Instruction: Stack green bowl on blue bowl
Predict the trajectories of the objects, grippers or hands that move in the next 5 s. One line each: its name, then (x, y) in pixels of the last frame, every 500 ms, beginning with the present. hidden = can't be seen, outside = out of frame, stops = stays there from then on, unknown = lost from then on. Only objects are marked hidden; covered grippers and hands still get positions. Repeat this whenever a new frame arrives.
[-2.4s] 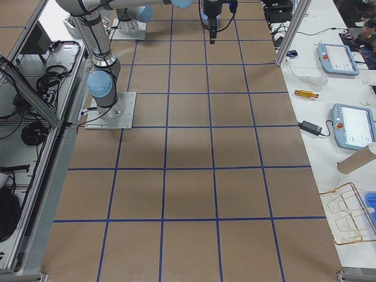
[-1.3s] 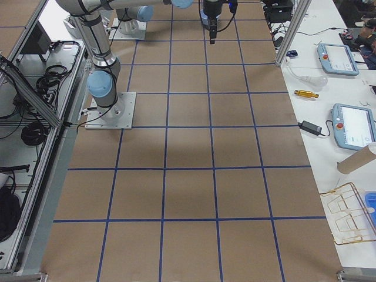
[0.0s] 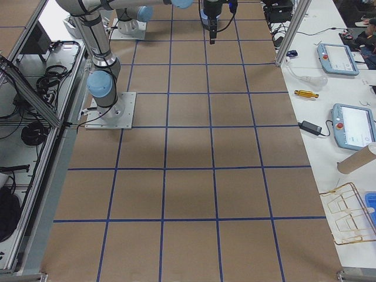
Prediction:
green bowl: hidden hidden hidden hidden (213, 6) (212, 8) (212, 10) (211, 12) stops

